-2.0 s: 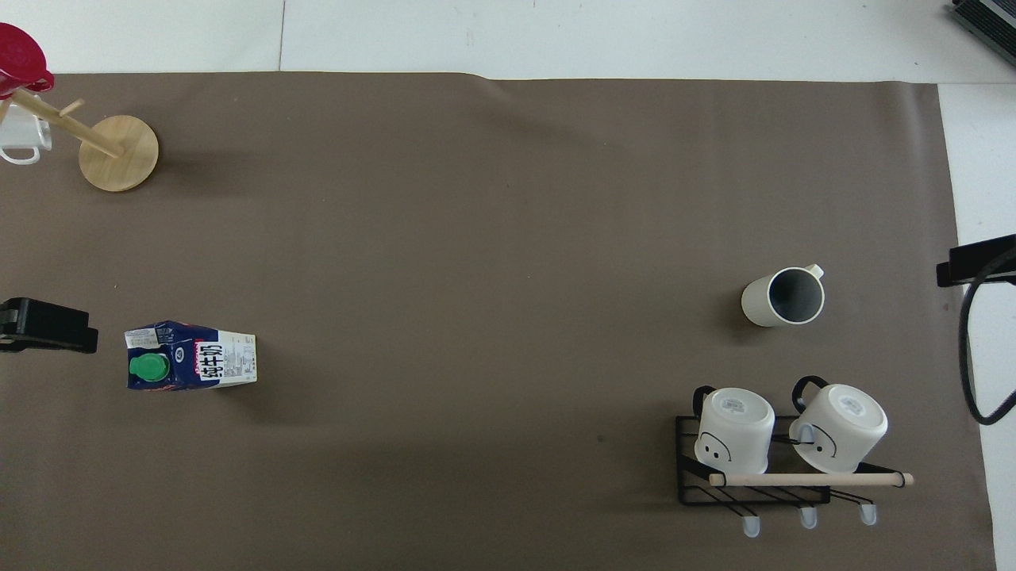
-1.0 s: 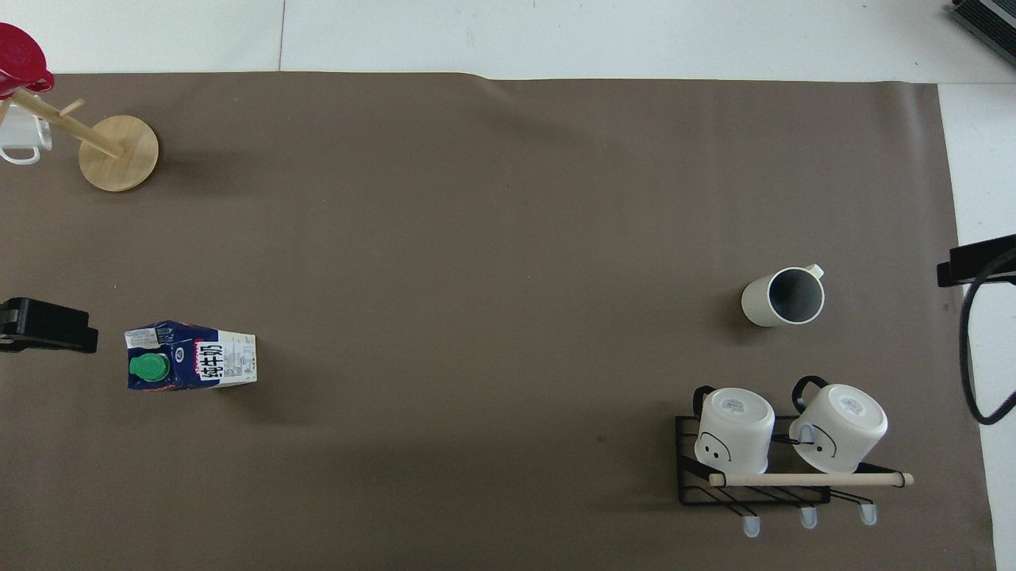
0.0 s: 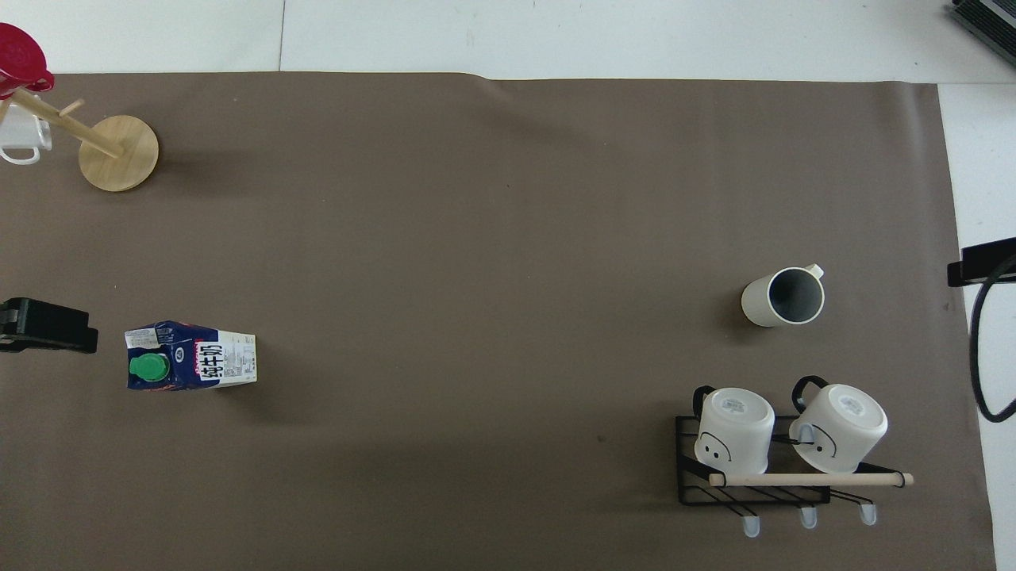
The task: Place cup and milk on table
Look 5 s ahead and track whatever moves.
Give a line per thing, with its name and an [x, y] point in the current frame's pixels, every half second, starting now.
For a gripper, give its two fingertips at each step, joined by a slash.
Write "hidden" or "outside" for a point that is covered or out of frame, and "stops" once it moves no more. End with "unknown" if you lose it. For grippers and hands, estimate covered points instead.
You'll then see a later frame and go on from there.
white mug with dark interior: [784, 297] [784, 297] [784, 297] [784, 297] [784, 297] [784, 297] [785, 296] [787, 290] [787, 266] [743, 254] [656, 276]
robot's right gripper: outside/[957, 274] outside/[933, 271] [947, 274]/[865, 274] [838, 269]/[770, 259] [800, 292]/[739, 278] [804, 301]/[747, 285] [792, 300]/[746, 286] [765, 291]/[762, 290] [762, 259]/[760, 259] [719, 245]/[716, 244] [628, 270]/[625, 269]

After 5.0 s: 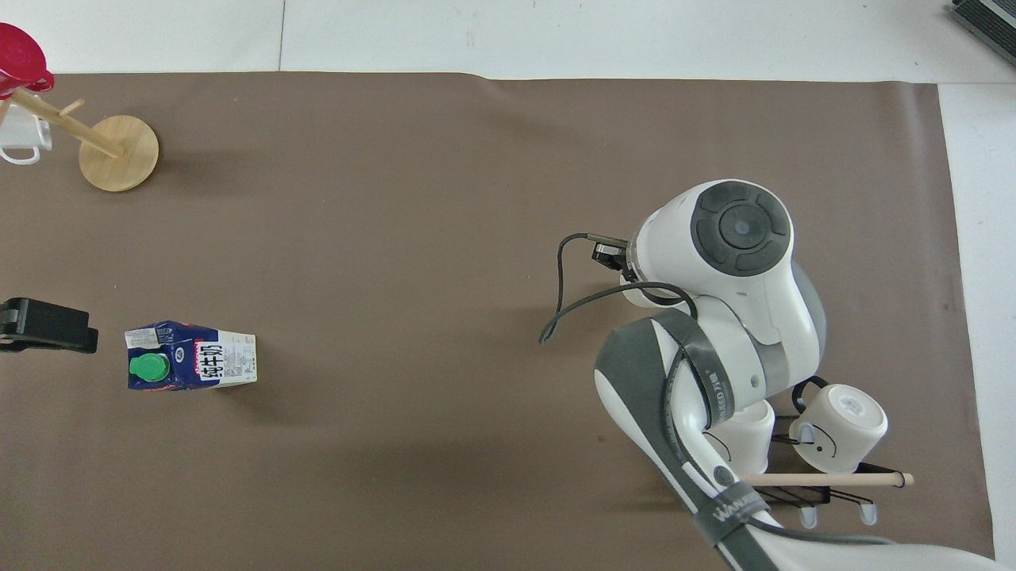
white mug with dark interior: [656, 276] hidden hidden hidden hidden hidden hidden [525, 300] stops
blue milk carton with green cap: [192, 355] [192, 355] [192, 355] [192, 355] [192, 355] [192, 355] [192, 355] [192, 355] [190, 351] [252, 329] [352, 316]
robot's left gripper: [84, 340]/outside [84, 340]/outside [84, 339]/outside [73, 338]/outside [137, 327]/[50, 335] [180, 348]/[105, 351] [189, 352]/[117, 351] [192, 354]/[129, 354] [183, 353]/[143, 353] [228, 325]/[187, 329] [355, 305]/[315, 311]
robot's right gripper: [630, 270]/[627, 269] [555, 291]/[553, 290] [510, 296]/[508, 296] [503, 297]/[501, 297] [502, 298]/[500, 298] [509, 301]/[494, 296] [528, 299]/[472, 280] [570, 273]/[507, 253] [696, 249]/[625, 238] [820, 268]/[744, 256] [882, 287]/[807, 271]

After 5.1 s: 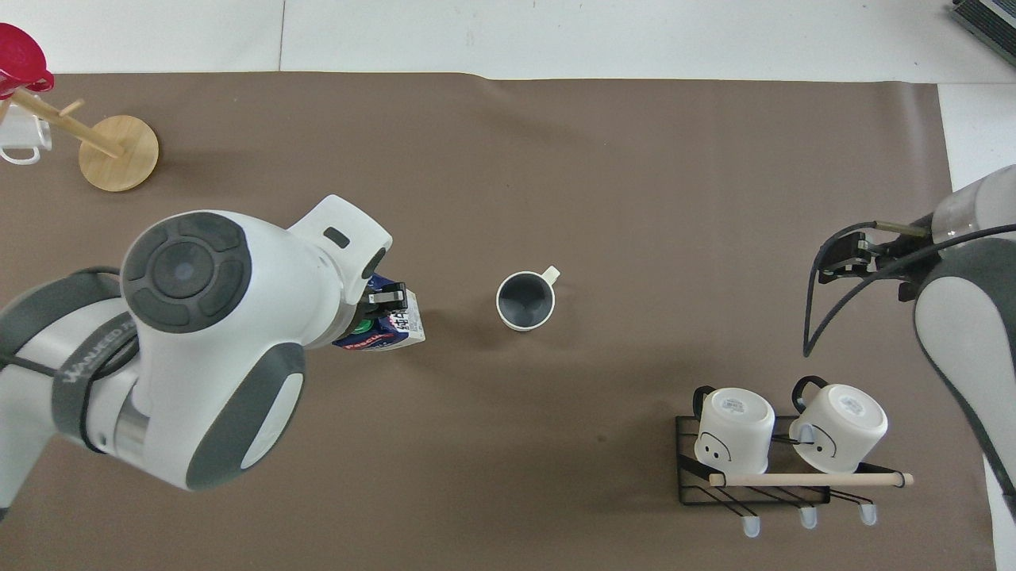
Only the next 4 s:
blue milk carton with green cap: [378, 314] [419, 304] [434, 299] stops
robot's left gripper: [382, 305]/[343, 311] [442, 290]/[404, 295] [440, 291]/[403, 296] [451, 290]/[388, 298] [430, 285]/[358, 296] [270, 271]/[179, 279] [129, 275]/[30, 284] [77, 281]/outside [83, 289]/outside
robot's right gripper: [900, 290]/[825, 275] [982, 263]/[903, 254] outside/[961, 239] outside/[942, 261] outside/[932, 271] stops

